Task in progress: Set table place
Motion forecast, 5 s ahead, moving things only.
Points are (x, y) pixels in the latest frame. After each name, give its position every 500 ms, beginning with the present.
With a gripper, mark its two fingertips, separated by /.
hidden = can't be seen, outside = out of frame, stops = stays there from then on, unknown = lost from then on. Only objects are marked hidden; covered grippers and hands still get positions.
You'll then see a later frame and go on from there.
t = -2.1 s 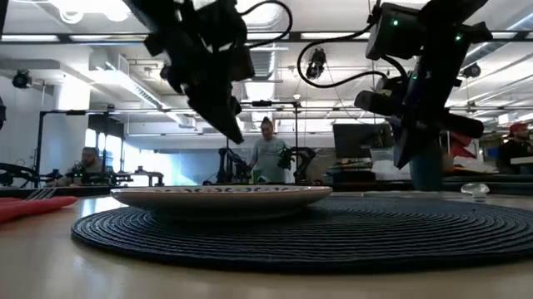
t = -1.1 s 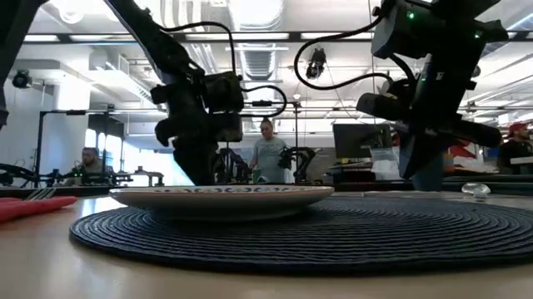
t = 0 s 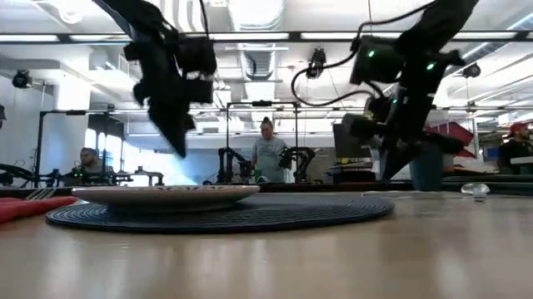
table knife: (414, 194) (416, 195) (453, 199) (489, 202) (496, 203) (496, 203) (496, 203) (496, 203) (496, 203) (496, 203) (510, 201)
metal spoon: (476, 191) (477, 191) (484, 192) (491, 193) stops
left gripper: (182, 159)/(186, 156) (205, 115)/(209, 111) (209, 116)/(213, 112) (213, 117)/(217, 114) (217, 115)/(222, 111) (222, 112)/(226, 108) (204, 100)/(216, 92) (172, 80)/(196, 67) (154, 74)/(184, 58) (156, 88)/(187, 75) (160, 99)/(193, 88)
right gripper: (382, 181)/(386, 182) (380, 192)/(386, 193) (396, 170)/(403, 171) (413, 147)/(419, 150) outside outside outside outside (343, 115)/(348, 114) (430, 171)/(436, 172) (504, 203)/(512, 204)

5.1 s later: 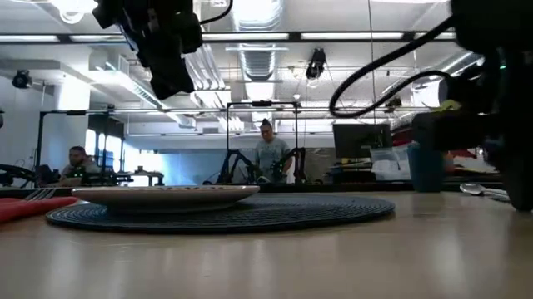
table knife: (513, 200) (518, 199) (518, 199) (518, 199) (518, 199) (517, 199) (514, 178) (474, 169) (409, 178) (343, 186) (317, 190)
left gripper: (161, 100)/(194, 90) (163, 100)/(202, 86) (165, 99)/(203, 85) (167, 98)/(205, 84) (168, 97)/(207, 83) (168, 97)/(207, 83) (169, 97)/(208, 83) (173, 100)/(213, 87) (179, 107)/(219, 96) (185, 114)/(226, 105) (193, 102)/(221, 85)
right gripper: (519, 210)/(527, 211) (505, 76)/(518, 76) outside outside outside outside (505, 169)/(525, 164) (465, 172)/(483, 169) (399, 178)/(415, 177) (332, 184)/(346, 185) (306, 188)/(318, 188)

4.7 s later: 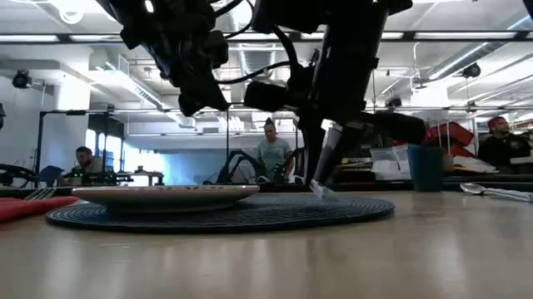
table knife: (317, 189) (316, 190) (316, 191) (316, 192) (315, 197) (314, 202) stops
metal spoon: (495, 193) (495, 193) (495, 193) (495, 193) (495, 193) (495, 193) (495, 193) (495, 193) (495, 193) (495, 193) (466, 183)
left gripper: (187, 116)/(228, 108) (196, 88)/(218, 68) (199, 52)/(214, 34) (202, 56)/(217, 35) (202, 56)/(217, 35) (202, 56)/(217, 35) (201, 57)/(217, 35) (201, 58)/(217, 36) (200, 60)/(217, 38) (197, 64)/(215, 42) (195, 65)/(214, 44)
right gripper: (306, 187)/(318, 188) (305, 188)/(317, 189) (305, 188)/(316, 189) (305, 188)/(317, 189) (304, 189)/(317, 190) (304, 190)/(318, 190) (358, 173)/(370, 174) (426, 152)/(434, 153) (472, 156)/(489, 157) (482, 199)/(530, 198) (460, 187)/(481, 184)

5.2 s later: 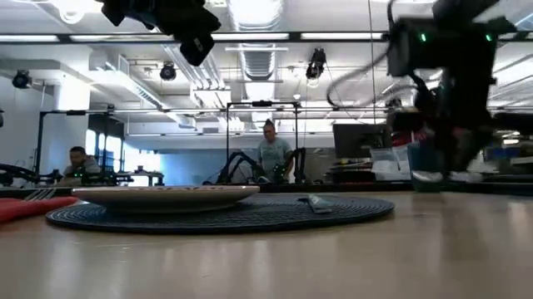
metal spoon: (446, 176) (360, 168) (340, 181) (342, 195) (339, 187) (337, 178) (342, 190) (346, 198) (346, 198) (347, 198) (337, 198)
left gripper: (195, 66)/(213, 44) (193, 67)/(212, 45) (193, 67)/(212, 46) (192, 67)/(212, 47) (191, 98)/(202, 86) (186, 136)/(190, 133) (171, 174)/(176, 172) (163, 197)/(169, 195) stops
right gripper: (445, 179)/(458, 175) (357, 172)/(369, 169) (336, 185)/(347, 184) (337, 200)/(350, 199) (335, 190)/(348, 189) (333, 180)/(345, 178) (339, 192)/(351, 191) (342, 200)/(354, 200) (341, 200)/(356, 200) (340, 200)/(358, 199) (331, 193)/(347, 193)

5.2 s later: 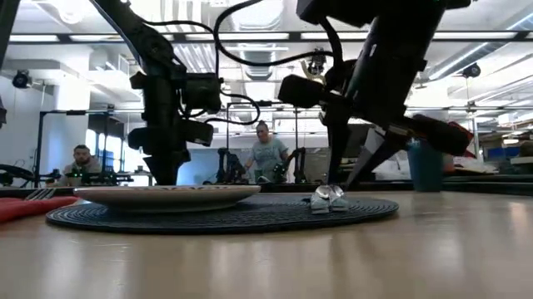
round dark woven placemat: (222, 213) (223, 214) (228, 214) (241, 215) (256, 217) (279, 219) (297, 219) (297, 219) (297, 219) (300, 219) (301, 218)
white patterned plate: (167, 198) (167, 198) (171, 198) (180, 199) (191, 199) (207, 199) (219, 199) (219, 199) (219, 199) (224, 199) (226, 199)
table knife: (317, 204) (318, 204) (323, 205) (337, 206) (352, 207) (375, 208) (392, 208) (392, 208) (392, 208) (396, 206) (396, 206)
metal spoon: (333, 199) (334, 199) (339, 199) (353, 200) (369, 200) (389, 201) (405, 202) stops
left gripper: (164, 197)/(170, 195) (165, 197)/(170, 195) (169, 197)/(175, 195) (181, 197)/(187, 196) (196, 196)/(201, 195) (200, 196)/(205, 194) (211, 192)/(216, 190) (196, 163)/(201, 161) (182, 134)/(186, 131) (106, 150)/(111, 147) outside
right gripper: (328, 190)/(343, 190) (361, 191)/(367, 189) (375, 207)/(381, 207) (392, 209)/(398, 209) (410, 209)/(416, 209) (432, 210)/(440, 210) (450, 211)/(457, 211) (449, 211)/(456, 211) (448, 210)/(456, 210) (448, 196)/(455, 197) (416, 175)/(437, 178)

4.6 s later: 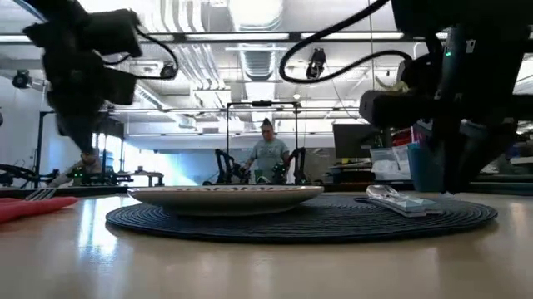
red cloth napkin: (30, 208) (30, 208) (30, 208) (35, 209) (47, 209) (55, 207) (58, 206) stops
metal fork: (35, 196) (35, 196) (35, 196) (42, 196) (61, 197) (86, 196) (94, 195) (97, 195) stops
left gripper: (88, 155)/(92, 153) outside outside outside (2, 205)/(10, 202) (24, 202)/(33, 200) (36, 201)/(44, 199) (44, 200)/(52, 198) (50, 198)/(57, 197) (47, 198)/(53, 196) (43, 198)/(50, 196)
right gripper: (448, 192)/(455, 194) (408, 170)/(433, 174) (374, 102)/(386, 105) (354, 61)/(358, 65) (354, 64)/(358, 66) (354, 65)/(359, 67) stops

